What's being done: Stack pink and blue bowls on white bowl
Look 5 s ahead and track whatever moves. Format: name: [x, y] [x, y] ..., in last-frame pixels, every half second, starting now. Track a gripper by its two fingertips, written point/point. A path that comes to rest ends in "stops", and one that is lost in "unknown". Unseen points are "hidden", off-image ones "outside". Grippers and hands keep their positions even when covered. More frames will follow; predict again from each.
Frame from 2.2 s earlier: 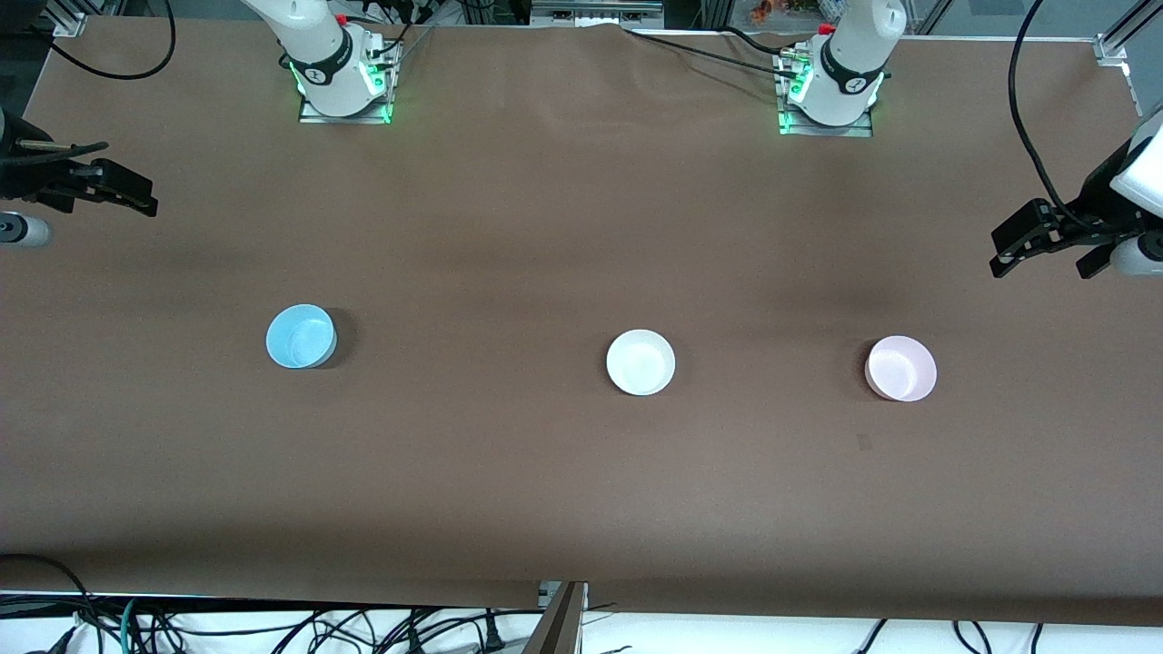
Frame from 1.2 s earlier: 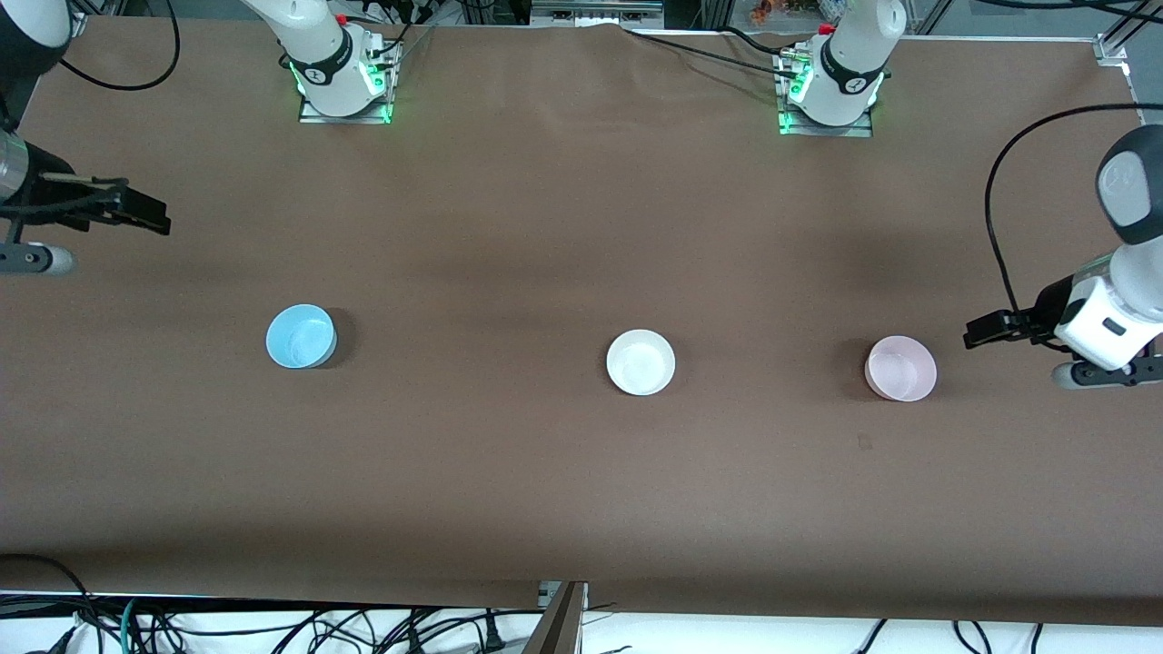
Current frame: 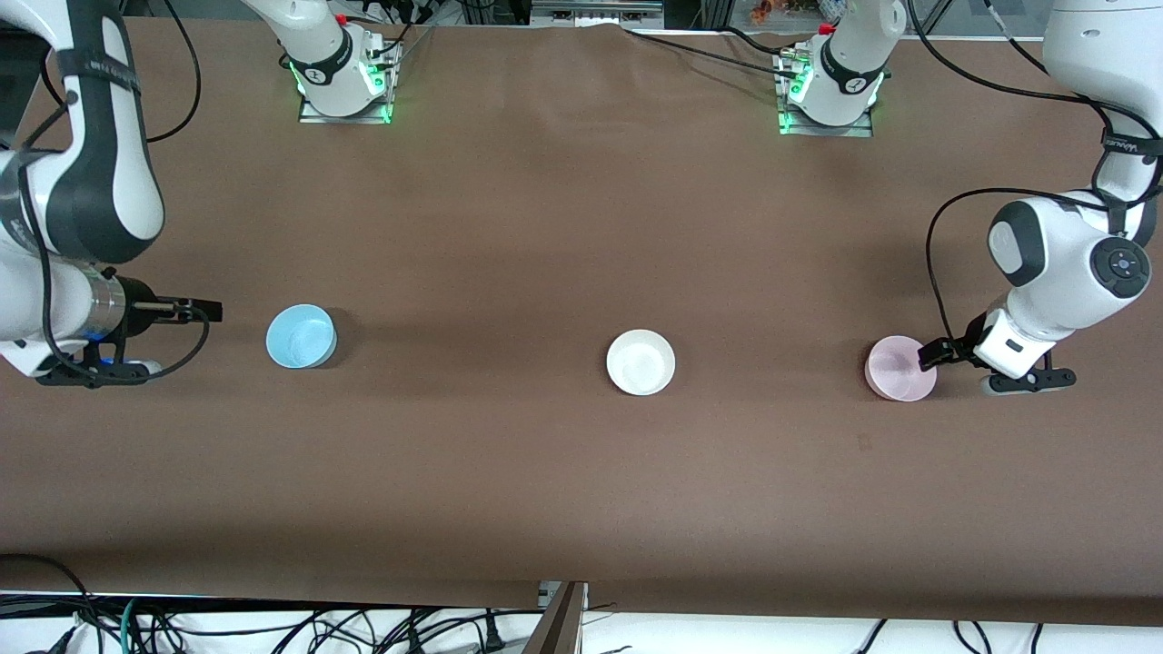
blue bowl: [302, 336] [302, 336] [302, 336] [302, 336] [302, 336] [302, 336] [302, 336] [301, 337] [297, 346] [308, 347] [377, 347]
pink bowl: [899, 369] [899, 369] [899, 369] [900, 369] [900, 374] [883, 387] [817, 391] [744, 379] [679, 361] [655, 356] [647, 352]
robot's left gripper: [923, 368]/[972, 363] [917, 367]/[961, 363] [922, 370]/[954, 367] [928, 370]/[942, 369] [932, 373]/[934, 373] [919, 386]/[920, 385] [846, 383]/[847, 382] [767, 366]/[768, 365] [698, 342]/[699, 341] [677, 339]/[678, 338] [669, 334]/[670, 334]
robot's right gripper: [154, 313]/[215, 314] [181, 340]/[238, 340] [208, 346]/[259, 345] [225, 342]/[270, 343] [241, 340]/[283, 339] [245, 339]/[284, 337] [261, 338]/[283, 337] [272, 338]/[275, 338] [269, 347]/[270, 347] [270, 352]/[271, 352] [343, 352]/[345, 352]

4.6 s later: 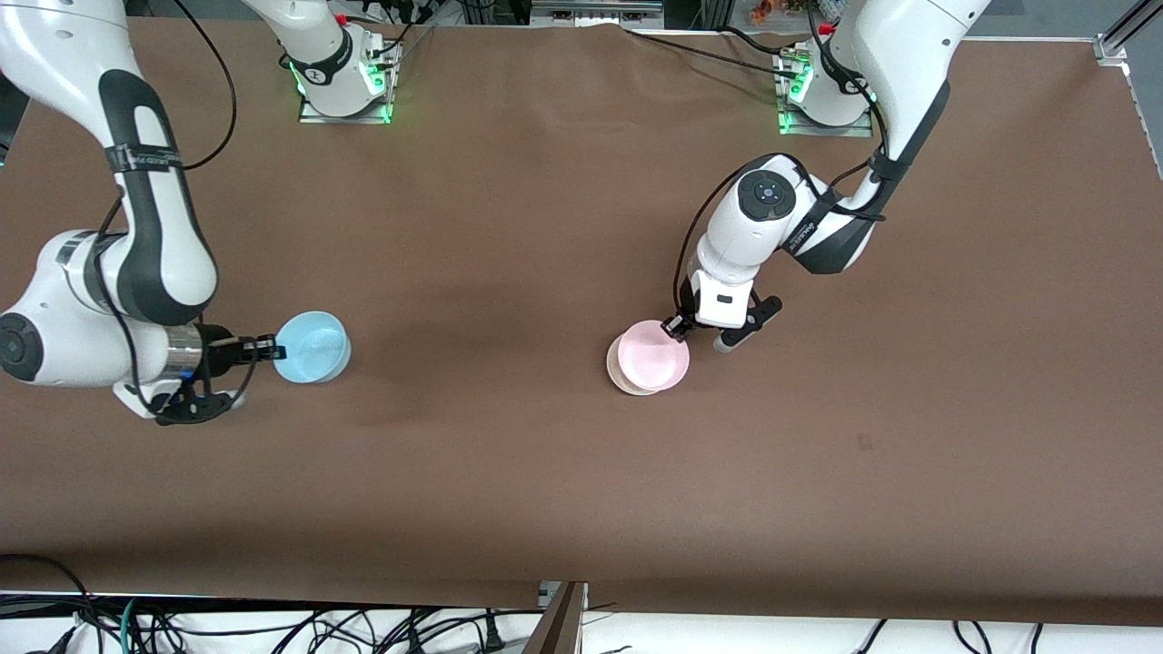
blue bowl: [311, 347] [392, 346] [466, 343] [510, 342] [542, 346] [583, 350] [619, 355] [641, 358] stops
robot's left gripper: [675, 338]/[676, 337] [668, 334]/[669, 333] [666, 334]/[667, 333] [667, 344]/[668, 343] [661, 355]/[674, 345] [738, 411]/[752, 399] [923, 431]/[942, 419] [1014, 428]/[1070, 416] [1047, 394]/[1123, 386] [1011, 285]/[1097, 280] [994, 306]/[1075, 303]
robot's right gripper: [280, 354]/[281, 353] [356, 350]/[357, 349] [432, 344]/[434, 344] [477, 341]/[479, 341] [505, 340]/[506, 340] [555, 343]/[556, 343] [605, 341]/[606, 342] [611, 349]/[613, 349] stops

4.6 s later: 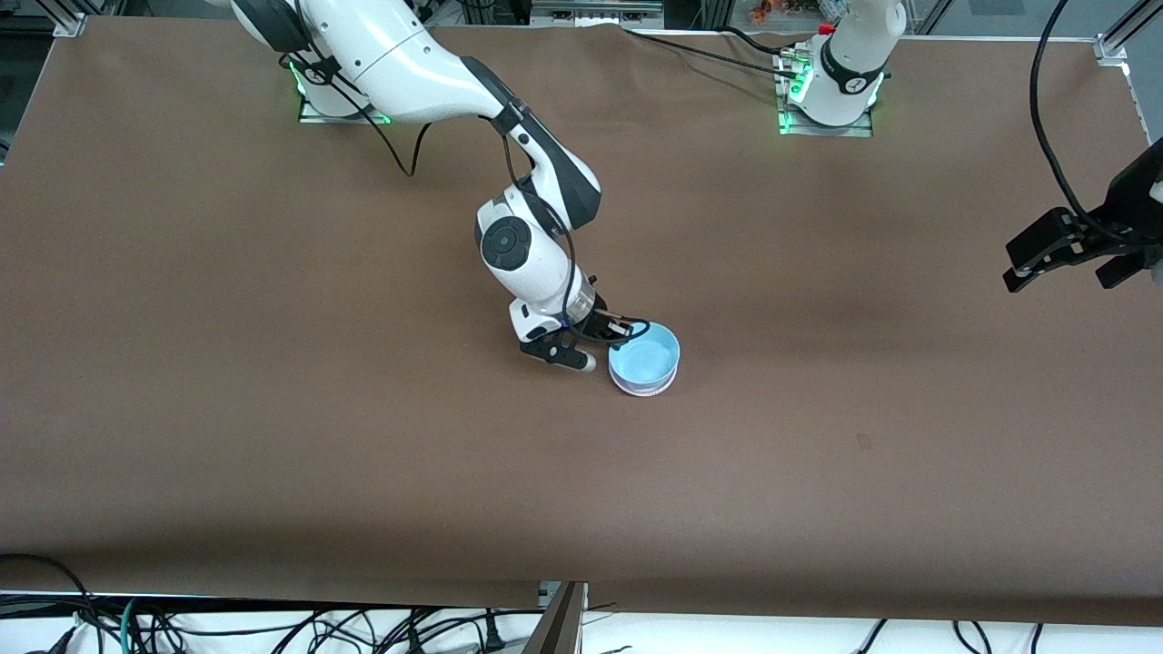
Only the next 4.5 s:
robot's left gripper: [1010, 285]/[1096, 280] [991, 307]/[1073, 304] [991, 307]/[1073, 304] [983, 309]/[1064, 304] [992, 312]/[1071, 305] stops
robot's right gripper: [616, 346]/[617, 346] [616, 347]/[617, 347] [616, 347]/[617, 348] [614, 344]/[615, 344] [606, 342]/[623, 346] [543, 347]/[591, 357] [364, 354]/[423, 344] [175, 292]/[247, 283] [72, 236]/[157, 233] [68, 222]/[151, 217]

